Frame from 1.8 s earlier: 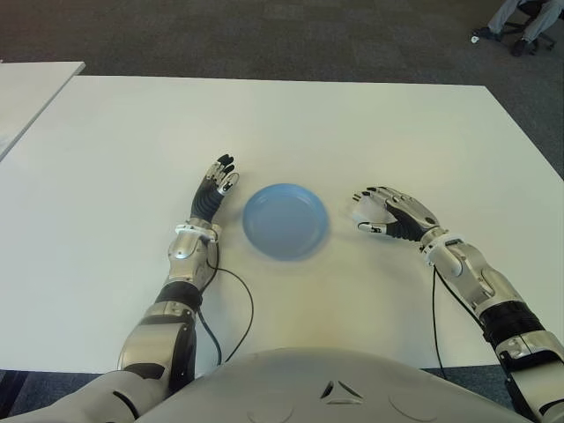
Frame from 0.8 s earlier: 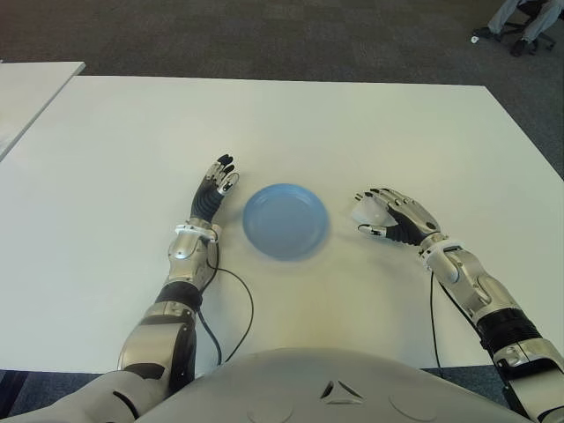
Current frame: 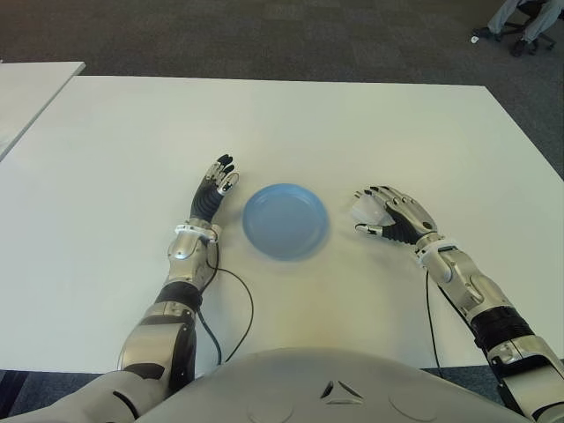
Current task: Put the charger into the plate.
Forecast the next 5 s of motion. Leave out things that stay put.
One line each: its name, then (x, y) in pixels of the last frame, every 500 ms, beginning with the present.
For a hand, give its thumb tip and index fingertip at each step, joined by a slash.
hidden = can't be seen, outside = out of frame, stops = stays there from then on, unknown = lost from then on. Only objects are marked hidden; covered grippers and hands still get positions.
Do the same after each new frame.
white charger: (369, 208) (369, 208) (369, 208) (369, 208) (369, 208) (369, 208) (369, 208) (369, 215) (370, 222) (373, 228) (376, 230)

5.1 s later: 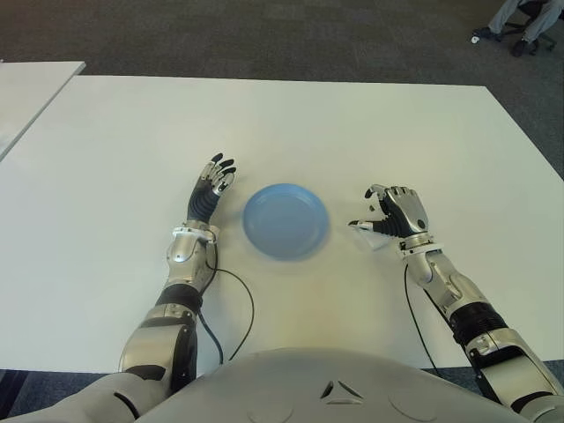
right robot hand: (350, 224)/(367, 197) (350, 225)/(366, 197) (352, 225)/(367, 197) (352, 221)/(365, 188) (351, 214)/(361, 169) (350, 210)/(360, 161) (351, 210)/(361, 163) (356, 210)/(364, 164) (368, 214)/(377, 176) (374, 219)/(385, 184) (375, 223)/(387, 189)

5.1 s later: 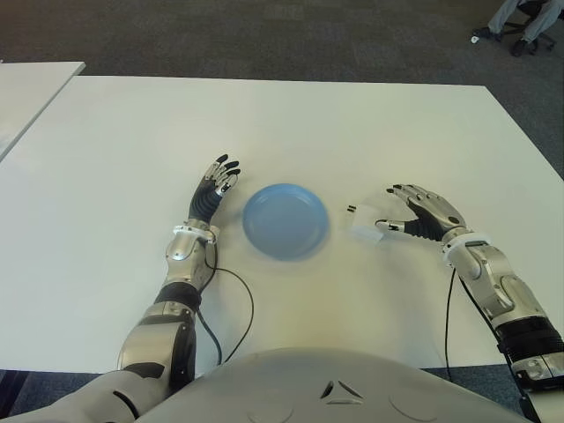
right robot hand: (375, 224)/(387, 190) (369, 229)/(381, 196) (362, 232)/(372, 196) (355, 234)/(363, 197) (352, 236)/(361, 197) (352, 235)/(360, 198) (354, 232)/(364, 197) stops

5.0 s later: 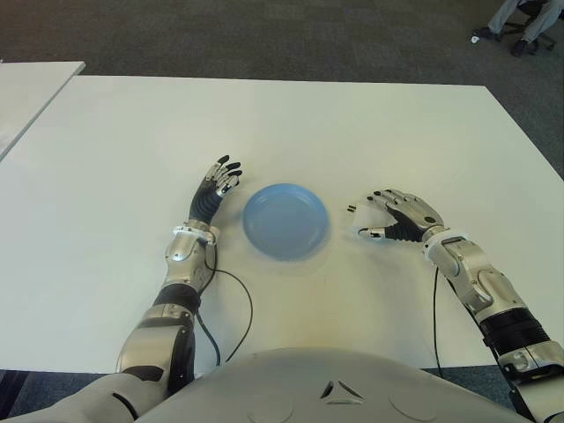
white charger: (369, 223) (369, 223) (369, 223) (369, 223) (369, 223) (369, 223) (370, 223) (372, 222) (375, 219) (375, 219) (372, 208)
right robot hand: (359, 232)/(368, 197) (359, 236)/(367, 201) (359, 239)/(367, 204) (358, 240)/(367, 204) (358, 240)/(367, 204) (360, 242)/(367, 204) (364, 244)/(369, 206) (370, 243)/(374, 205) (374, 240)/(380, 200) (375, 239)/(379, 199) (371, 230)/(377, 189)

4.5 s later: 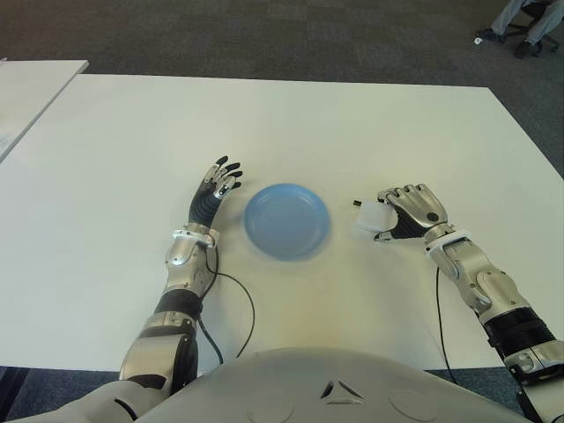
white charger: (375, 219) (372, 208) (368, 198) (362, 189) (352, 183) (330, 186) (312, 192) (295, 198) (287, 204) (284, 208) (282, 211)
right robot hand: (375, 239)/(379, 199) (371, 230)/(377, 189) (368, 221)/(374, 179) (362, 213)/(369, 170) (352, 207)/(358, 163) (333, 210)/(336, 166) (315, 215)/(317, 172) (298, 220)/(301, 180) (291, 225)/(293, 185) (287, 226)/(291, 186) (280, 213)/(283, 173)

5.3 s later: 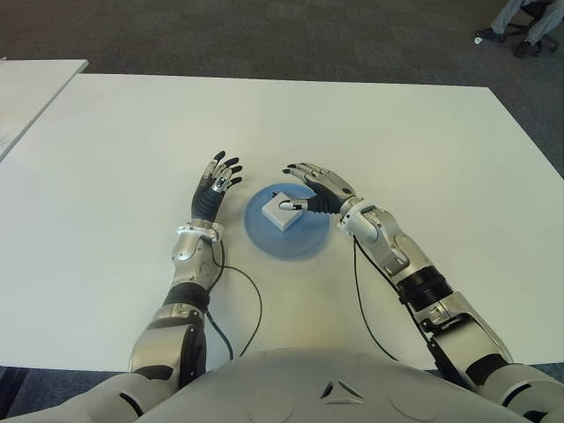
left robot hand: (230, 169)/(224, 152) (231, 169)/(224, 151) (232, 168)/(226, 151) (227, 169)/(221, 151) (220, 169)/(214, 151) (217, 171)/(211, 152) (214, 172)/(208, 153) (213, 173)/(207, 155) (211, 175)/(204, 156) (211, 178)/(203, 159) (211, 180)/(203, 160)
right robot hand: (279, 205)/(283, 171) (283, 198)/(287, 162) (301, 170)/(315, 133) (315, 171)/(340, 136) (322, 177)/(350, 145) (320, 182)/(343, 153) (316, 186)/(335, 157) (313, 186)/(331, 157) (313, 180)/(331, 155) (318, 174)/(333, 154) (322, 169)/(335, 152)

